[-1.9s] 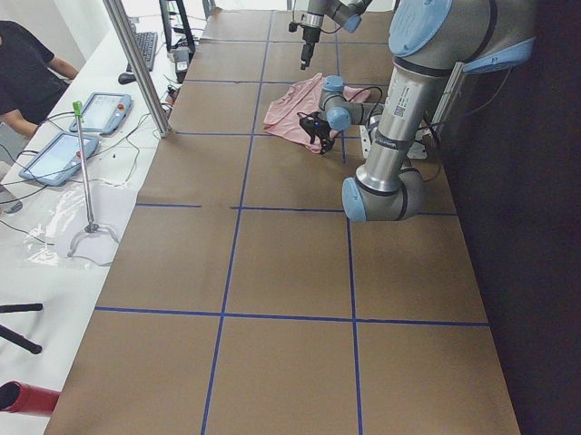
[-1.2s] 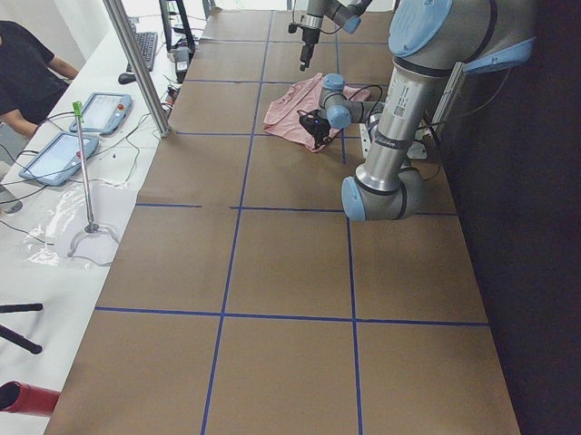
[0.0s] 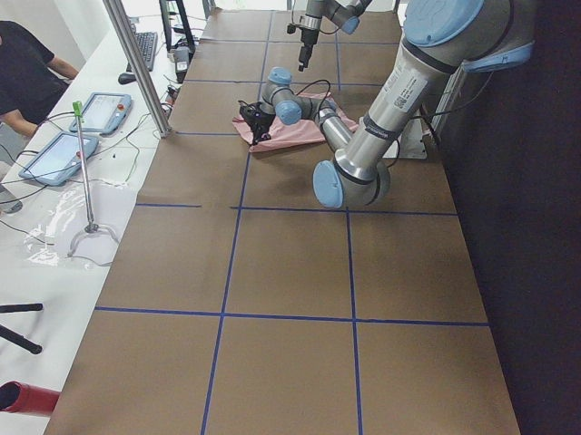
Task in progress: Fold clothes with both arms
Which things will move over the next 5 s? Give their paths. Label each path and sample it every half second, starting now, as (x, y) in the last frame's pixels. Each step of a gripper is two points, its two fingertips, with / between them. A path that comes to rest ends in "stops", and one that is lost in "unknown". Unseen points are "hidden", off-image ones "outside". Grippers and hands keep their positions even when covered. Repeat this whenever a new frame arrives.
pink shirt: (292, 124) (276, 130) (268, 134) stops
robot's left gripper: (253, 145)/(253, 145) (224, 146)/(224, 146) (210, 150)/(209, 147) (213, 154)/(208, 139) (246, 148)/(238, 131) (303, 150)/(290, 135) (331, 156)/(317, 145) (332, 161)/(318, 150) (331, 162)/(318, 152) (328, 161)/(321, 156) (325, 157)/(325, 157)

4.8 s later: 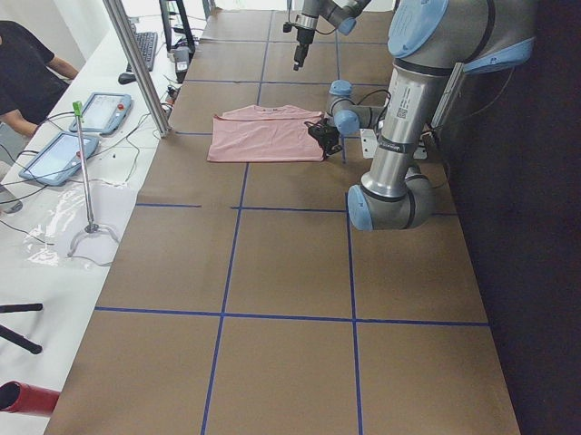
pink shirt: (267, 135) (267, 134) (266, 134) (266, 134) (266, 134) (266, 134) (266, 134) (265, 134) (268, 134) (275, 134) (282, 133)
robot's left gripper: (325, 158)/(325, 158) (324, 153)/(323, 153) (320, 147)/(320, 147) (320, 146)/(320, 146) (320, 146)/(320, 146) (320, 147)/(320, 147) (320, 148)/(320, 147) (320, 148)/(319, 147) (320, 148)/(319, 148) (321, 146)/(320, 146) (335, 139)/(335, 138)
robot's right gripper: (296, 72)/(301, 68) (296, 72)/(301, 69) (301, 82)/(309, 77) (308, 101)/(317, 95) (307, 114)/(316, 105) (307, 117)/(316, 108) (308, 117)/(316, 109) (310, 117)/(314, 113) (311, 116)/(312, 115) (311, 114)/(311, 113) (318, 107)/(318, 107)

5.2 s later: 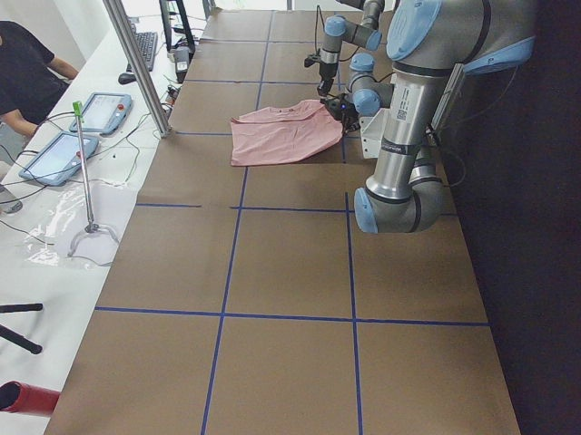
pink shirt: (285, 133) (286, 134) (282, 136) (276, 138) (267, 140) (256, 138) (251, 137) stops
robot's left gripper: (344, 135)/(343, 135) (344, 131)/(344, 131) (319, 128)/(319, 128) (305, 133)/(304, 133) (269, 133)/(269, 133) (225, 155)/(223, 151) (222, 162)/(216, 144) (217, 160)/(213, 141) (206, 169)/(208, 149) (190, 207)/(204, 186) (215, 261)/(232, 234)
robot's right gripper: (323, 104)/(323, 104) (327, 103)/(327, 103) (306, 100)/(306, 100) (291, 101)/(291, 101) (261, 103)/(261, 103) (231, 107)/(234, 105) (220, 100)/(232, 94) (219, 74)/(230, 68) (241, 31)/(246, 24) (268, 1)/outside outside

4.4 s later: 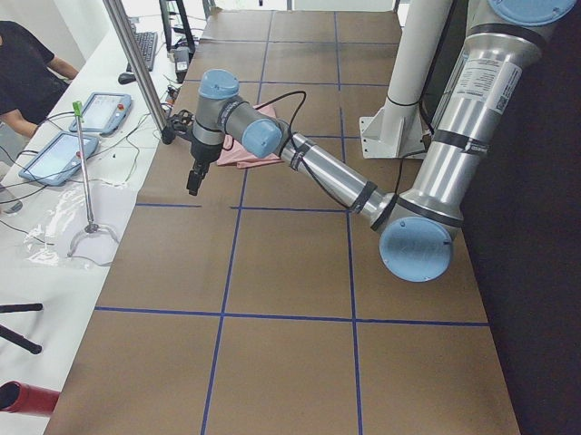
robot's left gripper: (193, 194)/(204, 173) (207, 248)/(224, 223) (223, 302)/(238, 274) (225, 317)/(239, 288) (233, 313)/(245, 283) stops
robot's right gripper: (262, 8)/(262, 0) outside outside (291, 1)/outside (293, 6)/outside (290, 11)/(289, 4) (290, 12)/(289, 5) (291, 12)/(290, 5) stops

